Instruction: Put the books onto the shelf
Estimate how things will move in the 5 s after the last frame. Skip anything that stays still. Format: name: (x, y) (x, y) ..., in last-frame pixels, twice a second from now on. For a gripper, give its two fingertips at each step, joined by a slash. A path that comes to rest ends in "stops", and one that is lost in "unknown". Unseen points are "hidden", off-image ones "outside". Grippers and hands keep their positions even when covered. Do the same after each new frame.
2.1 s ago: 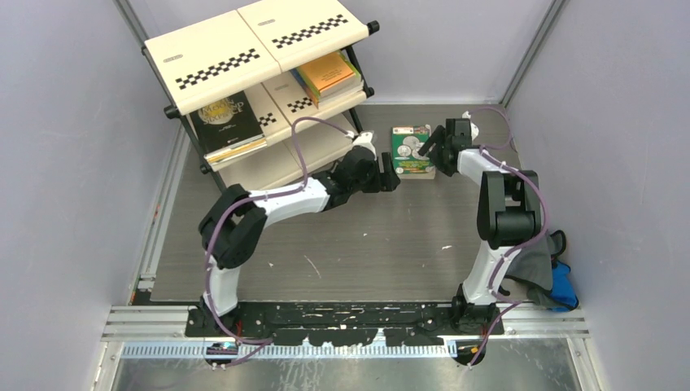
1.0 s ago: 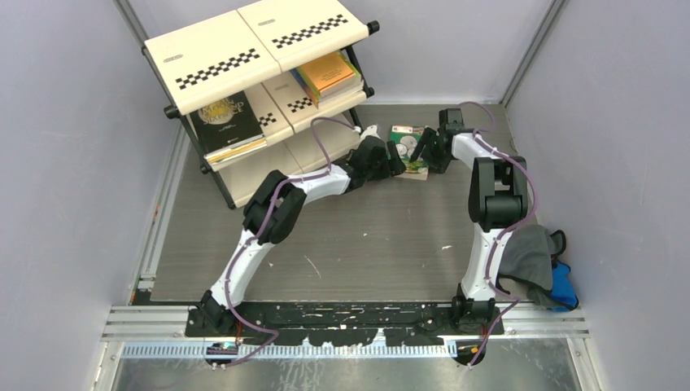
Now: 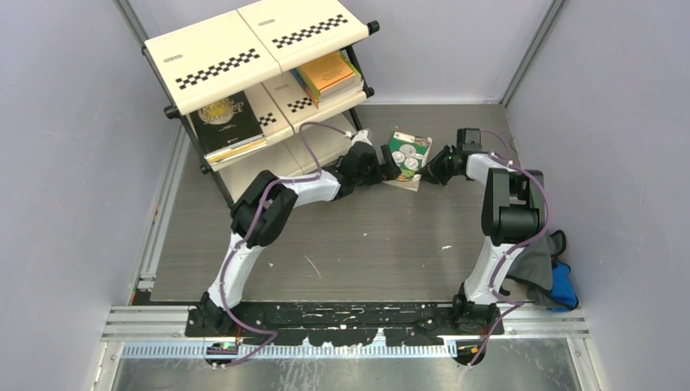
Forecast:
green book: (408, 160) (410, 164) (409, 164) (406, 166) (400, 170) (396, 174) (390, 179) (364, 178) (323, 183) (290, 182) (259, 179)
robot's left gripper: (377, 177)/(401, 172) (373, 179)/(397, 172) (375, 180)/(398, 172) (375, 180)/(396, 170) (379, 184)/(397, 172) (390, 181)/(393, 178) (386, 189)/(390, 187) (359, 189)/(363, 186) (319, 205)/(324, 202) (295, 200)/(298, 195) (266, 196)/(268, 191)
robot's right gripper: (417, 175)/(419, 178) (417, 178)/(419, 181) (413, 179)/(414, 182) (411, 180)/(411, 184) (401, 180)/(400, 184) (401, 185)/(401, 189) (406, 180)/(410, 195) (406, 182)/(413, 198) (385, 186)/(388, 189) (360, 179)/(360, 179) (334, 165)/(334, 165)

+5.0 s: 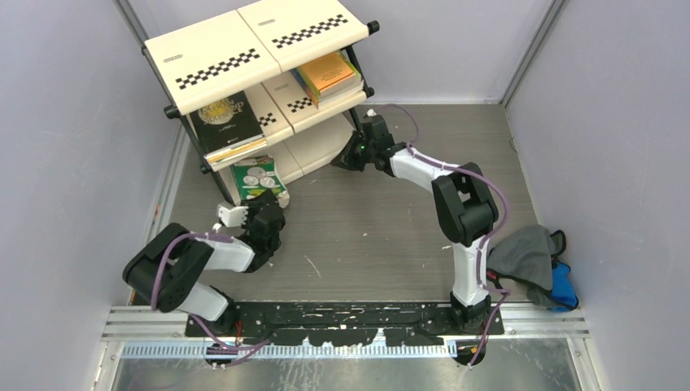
robot's left gripper: (266, 195)/(267, 190) (263, 187)/(263, 181) (267, 191)/(269, 179) (267, 195)/(270, 182) (269, 195)/(273, 181) (268, 195)/(274, 181) (264, 199)/(271, 182) (263, 202)/(271, 184) (257, 206)/(267, 188) (254, 211)/(256, 207) (257, 216)/(257, 215)
robot's right gripper: (332, 164)/(332, 164) (317, 163)/(317, 163) (304, 158)/(304, 158) (293, 171)/(293, 171) (285, 166)/(285, 166) (284, 175)/(284, 175) (277, 177)/(277, 177) stops

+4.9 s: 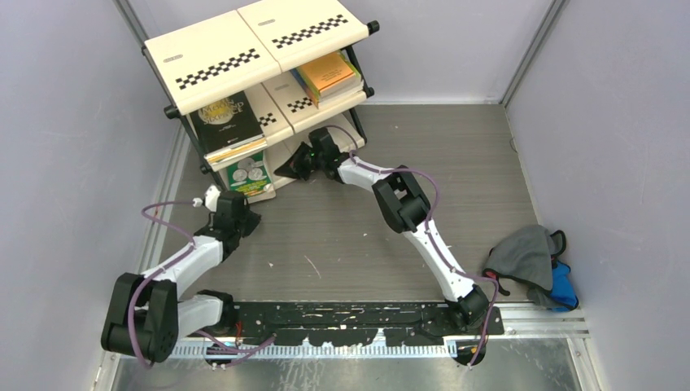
robot's left gripper: (257, 217)/(257, 216) (258, 204)/(259, 204) (260, 199)/(260, 198) (261, 192)/(262, 191) (262, 189)/(262, 189) (262, 188)/(262, 188) (262, 188)/(262, 188) (261, 190)/(262, 189) (259, 190)/(259, 189) (265, 188)/(265, 187) (274, 192)/(281, 186)
robot's right gripper: (275, 174)/(275, 175) (276, 175)/(276, 176) (277, 176)/(277, 176) (274, 173)/(274, 173) (270, 166)/(270, 167) (281, 162)/(281, 162) (271, 163)/(271, 163) (270, 168)/(270, 169) (268, 171)/(268, 171) (281, 169)/(281, 169) (302, 165)/(305, 169)

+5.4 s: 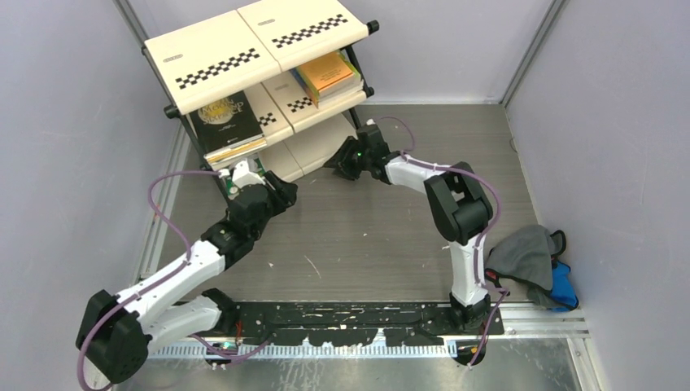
robot's left gripper: (281, 191)/(294, 185) (254, 192)/(274, 185) (219, 207)/(244, 193) (216, 222)/(231, 207) (217, 224)/(233, 210) (219, 225)/(236, 212) (227, 225)/(244, 215) (236, 227)/(254, 219) (234, 227)/(253, 219) stops
robot's right gripper: (325, 166)/(333, 173) (338, 166)/(351, 173) (331, 168)/(346, 171) (324, 166)/(325, 166) (293, 170)/(293, 171) (278, 155)/(279, 156) (270, 139)/(270, 139) (270, 145)/(270, 146) (281, 151)/(287, 160) (286, 136)/(292, 146) (282, 135)/(288, 144)

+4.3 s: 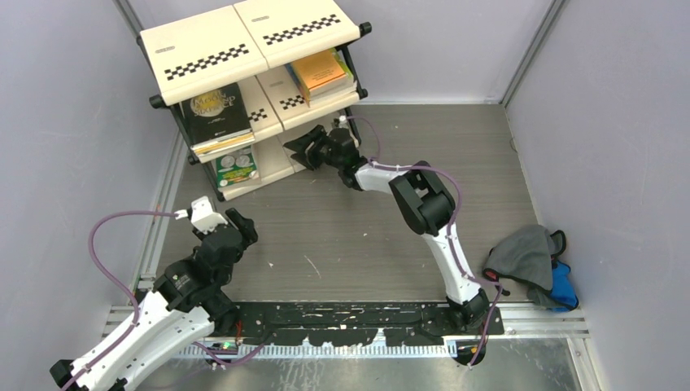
robot's left gripper: (232, 228)/(250, 220) (230, 229)/(249, 220) (229, 230)/(247, 222) (227, 232)/(246, 224) (225, 233)/(244, 225) (221, 234)/(247, 222) (222, 233)/(249, 221) (240, 220)/(266, 212) (274, 199)/(296, 199) (292, 184)/(300, 185) (300, 171)/(303, 173)
robot's right gripper: (285, 146)/(291, 156) (283, 135)/(290, 144) (283, 136)/(289, 145) (285, 151)/(289, 156) (274, 147)/(276, 150) (268, 145)/(269, 147) (268, 148)/(269, 149) (302, 157)/(302, 159) (342, 148)/(343, 150) (365, 150)/(366, 151) (368, 157)/(369, 158)

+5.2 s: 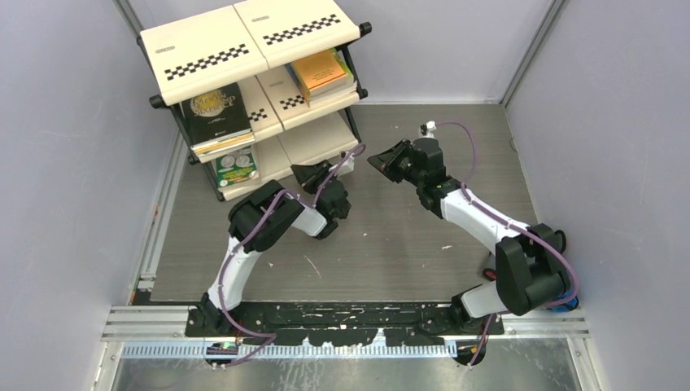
robot's left gripper: (293, 164)/(295, 165) (281, 155)/(282, 156) (273, 154)/(274, 155) (264, 153)/(265, 154) (263, 153)/(264, 154) (262, 153)/(262, 153) (264, 159)/(264, 160) (257, 158)/(257, 158) (251, 151)/(251, 151) (265, 150)/(265, 150) (310, 172)/(310, 172)

